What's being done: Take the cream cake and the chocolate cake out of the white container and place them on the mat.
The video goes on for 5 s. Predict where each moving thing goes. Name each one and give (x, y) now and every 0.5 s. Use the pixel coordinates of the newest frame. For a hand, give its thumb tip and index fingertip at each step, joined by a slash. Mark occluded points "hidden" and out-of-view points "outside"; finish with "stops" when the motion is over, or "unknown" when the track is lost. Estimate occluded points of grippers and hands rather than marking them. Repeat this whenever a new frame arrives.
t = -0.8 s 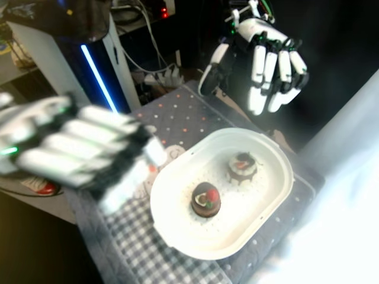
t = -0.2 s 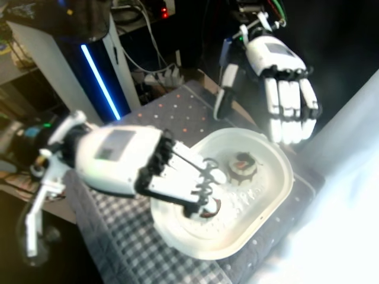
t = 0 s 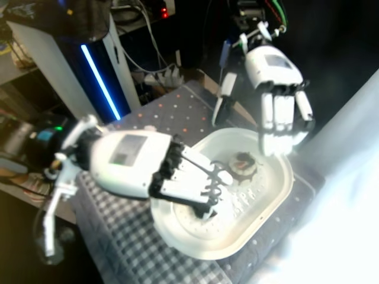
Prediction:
chocolate cake: (206, 200) hidden hidden hidden hidden (204, 201) hidden (189, 159) (174, 158) (152, 155) (133, 153)
cream cake: (242, 168) (242, 168) (242, 168) (242, 168) (242, 168) (241, 165) (240, 160) (233, 136) (218, 121) (201, 115) (185, 109)
left robot hand: (189, 166)/(230, 180) (192, 176)/(231, 191) (195, 181)/(231, 195) (197, 184)/(230, 195) (197, 188)/(223, 194) (196, 188)/(218, 195) (192, 182)/(213, 190) (179, 155)/(201, 160) (161, 145)/(181, 148) (141, 144)/(158, 147) (123, 144)/(138, 147)
right robot hand: (216, 124)/(268, 154) (213, 137)/(258, 175) (214, 145)/(248, 185) (222, 150)/(245, 188) (230, 153)/(243, 184) (228, 154)/(243, 180) (226, 150)/(241, 173) (217, 129)/(228, 142) (204, 115)/(210, 125) (191, 108)/(191, 119) (179, 102)/(174, 113)

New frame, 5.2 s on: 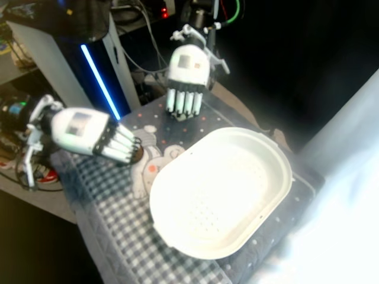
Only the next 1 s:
cream cake: (182, 109) (175, 113) (174, 114)
left robot hand: (124, 144)/(139, 146) (123, 136)/(142, 142) (115, 127)/(143, 143)
right robot hand: (176, 102)/(171, 114) (150, 93)/(168, 130) (147, 82)/(184, 125)

